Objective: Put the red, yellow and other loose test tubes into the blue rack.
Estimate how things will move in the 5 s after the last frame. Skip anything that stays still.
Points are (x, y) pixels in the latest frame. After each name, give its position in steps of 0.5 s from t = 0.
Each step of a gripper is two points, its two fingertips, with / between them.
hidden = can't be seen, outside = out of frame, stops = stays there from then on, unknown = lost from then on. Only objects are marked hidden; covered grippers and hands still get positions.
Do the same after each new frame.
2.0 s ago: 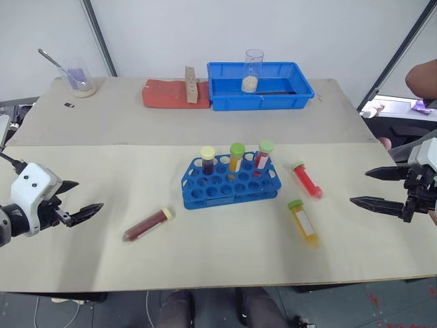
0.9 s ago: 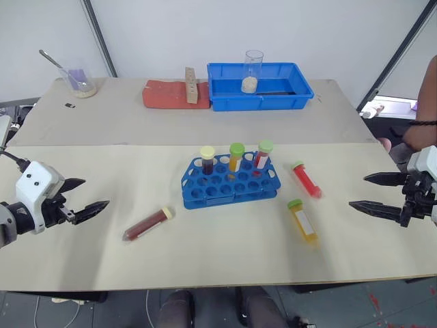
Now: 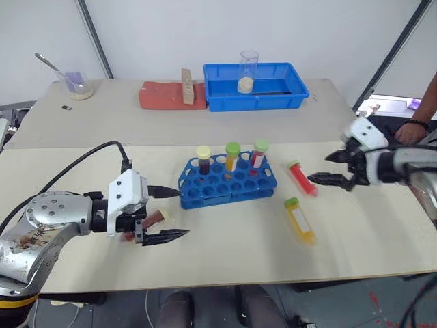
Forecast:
red test tube with green cap: (302, 178) (307, 180) (310, 176) (313, 158) (276, 163) (270, 162) (270, 159) (269, 161) (269, 165) (270, 174) (270, 174)
left gripper: (183, 193)/(190, 230) (203, 200)/(208, 239) (204, 202)/(210, 242) (194, 189)/(203, 225) (200, 186)/(206, 224) (201, 186)/(208, 223) (204, 184)/(211, 221) (206, 181)/(213, 218) (210, 179)/(216, 216) (210, 184)/(216, 220) (214, 203)/(214, 245)
right gripper: (324, 159)/(307, 178) (304, 152)/(297, 181) (307, 170)/(299, 178) (311, 150)/(302, 159) (276, 154)/(267, 164) (272, 152)/(259, 159) (273, 152)/(260, 157) (274, 155)/(260, 157) (279, 159)/(262, 163) (296, 172)/(271, 184) (308, 200)/(288, 210)

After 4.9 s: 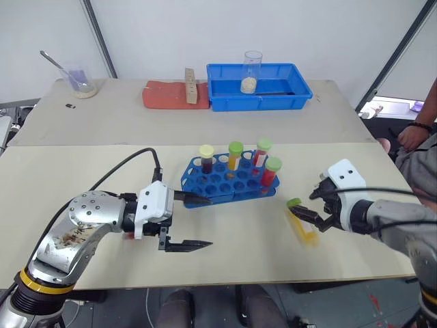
yellow test tube with green cap: (302, 222) (305, 222) (307, 227) (256, 188) (244, 165) (239, 165) (240, 172) (241, 179) (240, 179) (246, 179) (246, 179)
brown test tube with cream cap: (147, 223) hidden (147, 223) (147, 223) (147, 223) (147, 223) (147, 223) (147, 223) (149, 222) (152, 220) (147, 215)
left gripper: (212, 202)/(213, 243) (220, 211)/(219, 254) (210, 203)/(212, 240) (193, 184)/(199, 218) (192, 179)/(200, 215) (197, 180)/(204, 216) (197, 180)/(205, 215) (190, 175)/(198, 208) (141, 190)/(150, 220) (158, 197)/(168, 221) (160, 204)/(166, 215)
right gripper: (309, 197)/(287, 208) (304, 210)/(293, 217) (304, 217)/(294, 225) (253, 180)/(242, 187) (247, 156)/(233, 161) (244, 157)/(230, 161) (248, 163)/(228, 168) (250, 175)/(225, 189) (248, 195)/(240, 232) (245, 214)/(244, 255) (245, 204)/(245, 246)

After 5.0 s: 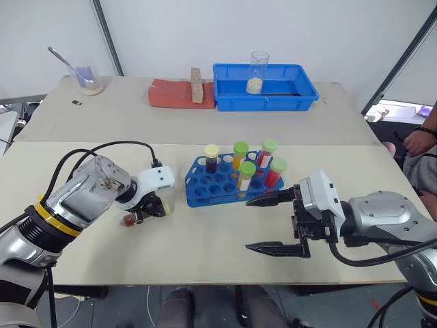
brown test tube with cream cap: (147, 215) (145, 216) (144, 215) (143, 215) (191, 171) (217, 169) (224, 170) (224, 171) (223, 171) (219, 178) (217, 182)
left gripper: (160, 204)/(166, 215) (157, 206)/(163, 219) (152, 204)/(160, 228) (150, 207)/(156, 218) (199, 161)/(203, 174) (224, 157)/(230, 166) (231, 158)/(237, 165) (230, 159)/(237, 166) (228, 160)/(235, 168) (221, 161)/(235, 176) (205, 166)/(223, 187)
right gripper: (245, 204)/(245, 246) (249, 198)/(247, 239) (249, 199)/(248, 240) (250, 202)/(249, 242) (265, 202)/(259, 241) (264, 203)/(256, 239) (267, 200)/(255, 233) (270, 188)/(254, 217) (272, 185)/(254, 212) (271, 186)/(254, 213) (275, 188)/(259, 215)

